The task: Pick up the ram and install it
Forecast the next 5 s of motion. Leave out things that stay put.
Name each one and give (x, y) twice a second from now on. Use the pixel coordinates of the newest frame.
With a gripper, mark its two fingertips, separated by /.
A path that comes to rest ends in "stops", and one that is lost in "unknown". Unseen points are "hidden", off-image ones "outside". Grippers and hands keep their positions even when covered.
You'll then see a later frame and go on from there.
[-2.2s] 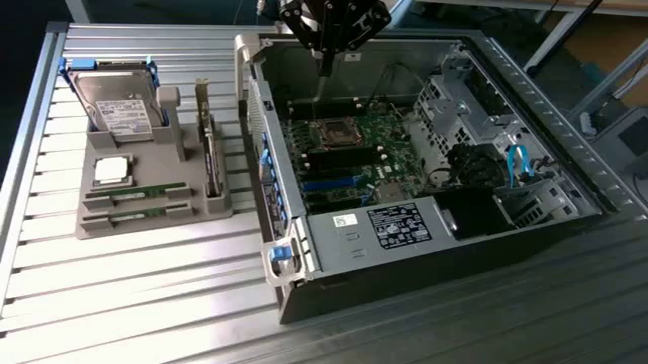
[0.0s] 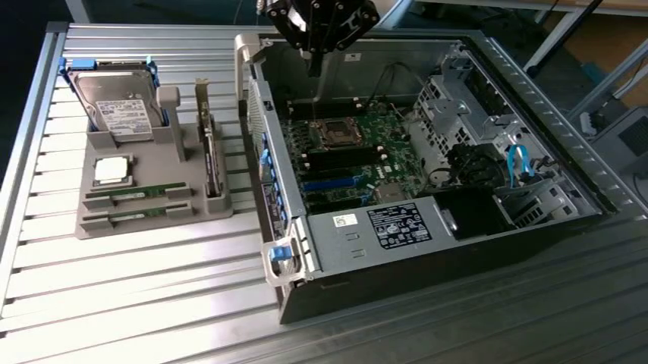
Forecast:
black robot gripper: (312, 76)/(317, 76) (304, 76)/(309, 76) (296, 77)/(301, 77) (284, 77)/(289, 77) (269, 78)/(274, 78) (255, 78)/(261, 78) (242, 78)/(249, 78) (229, 79)/(235, 79) (212, 80)/(218, 80) (187, 81)/(194, 81) (167, 81)/(174, 81)

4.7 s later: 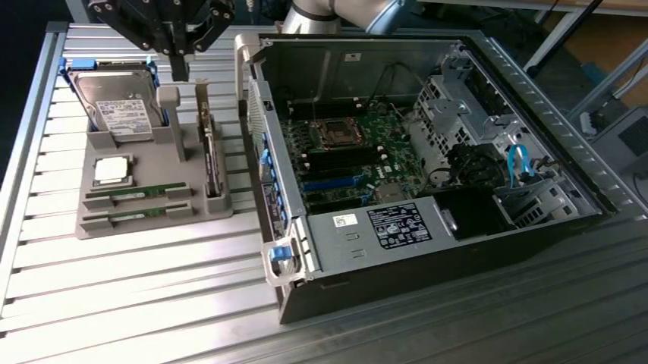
black robot gripper: (177, 81)/(184, 81) (160, 81)/(168, 81) (143, 82)/(151, 82) (126, 83)/(134, 83) (116, 84)/(124, 84) (109, 86)/(118, 86) (103, 88)/(111, 88) (97, 90)/(105, 90) stops

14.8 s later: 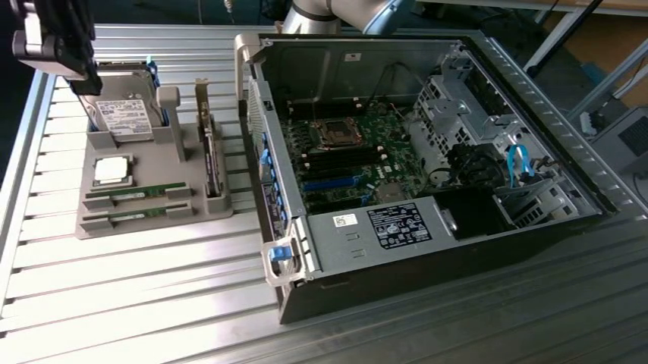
black robot gripper: (88, 94)/(91, 91) (88, 95)/(91, 91) (88, 95)/(90, 91) (88, 95)/(90, 91) (88, 95)/(90, 91) (88, 95)/(90, 91) (87, 97)/(89, 93) (88, 100)/(90, 96) (90, 103)/(92, 99) (92, 107)/(94, 103) (96, 114)/(97, 110)

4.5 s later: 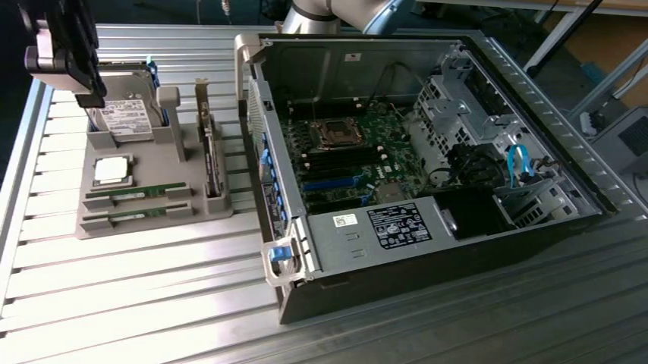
black robot gripper: (92, 107)/(94, 103) (96, 114)/(97, 110) (99, 121)/(101, 117) (103, 128)/(104, 124) (106, 135)/(107, 131) (111, 142)/(112, 138) (113, 148)/(114, 144) (116, 153)/(117, 149) (118, 158)/(119, 154) (121, 164)/(122, 160) (123, 167)/(124, 163)

